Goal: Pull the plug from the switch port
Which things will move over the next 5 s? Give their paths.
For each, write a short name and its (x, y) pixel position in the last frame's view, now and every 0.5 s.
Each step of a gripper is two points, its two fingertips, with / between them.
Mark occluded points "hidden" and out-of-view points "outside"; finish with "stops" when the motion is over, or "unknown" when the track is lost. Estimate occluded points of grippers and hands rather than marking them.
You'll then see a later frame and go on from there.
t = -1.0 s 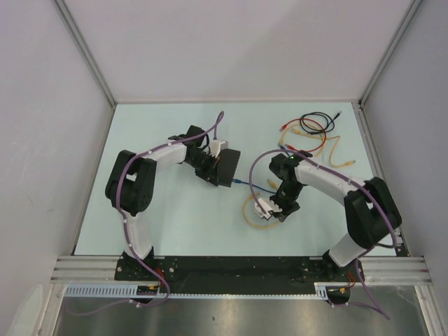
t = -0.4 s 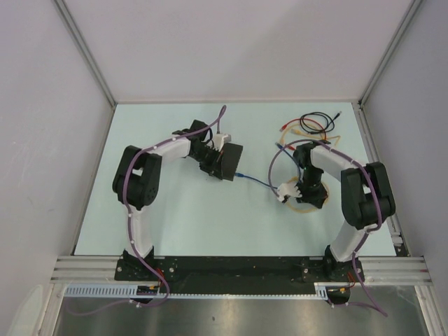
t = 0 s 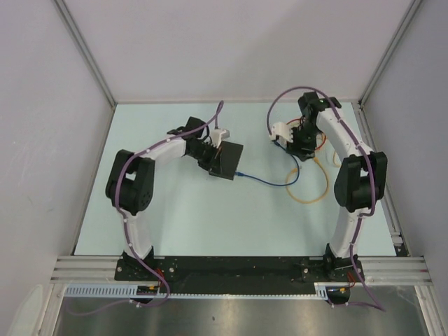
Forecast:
blue ethernet cable: (276, 170) (276, 170) (276, 170) (276, 170) (277, 171) (277, 171) (277, 172) (278, 173) (286, 175) (301, 171) (317, 173)
yellow ethernet cable: (307, 183) (307, 183) (307, 183) (307, 183) (307, 183) (307, 183) (307, 183) (307, 183) (307, 183) (310, 182) (319, 176)
robot's left gripper: (221, 173)/(221, 173) (208, 165)/(208, 165) (215, 166)/(215, 166) (219, 169)/(219, 169) (221, 169)/(221, 169) (222, 170)/(222, 170) (225, 171)/(225, 171) (225, 171)/(225, 171) (225, 171)/(225, 171) (223, 172)/(223, 172) (221, 173)/(221, 173)
robot's right gripper: (302, 161)/(301, 149) (252, 164)/(255, 160) (237, 169)/(240, 169) (235, 172)/(237, 172) (237, 174)/(237, 174) (237, 174)/(238, 174) (238, 175)/(238, 175) (239, 176)/(240, 176) (247, 188)/(247, 187) (279, 158)/(279, 157) (295, 142)/(303, 136)

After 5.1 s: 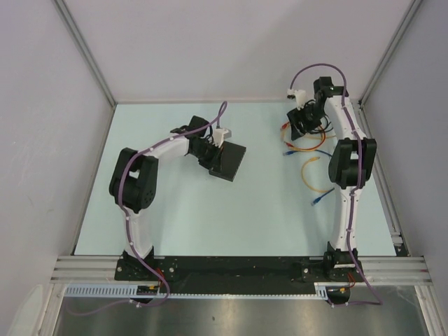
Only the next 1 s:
robot's left gripper: (221, 172)/(221, 172) (191, 130)/(208, 137) (178, 146)/(196, 151)
robot's right gripper: (292, 139)/(302, 133) (281, 100)/(302, 98) (260, 118)/(281, 115)

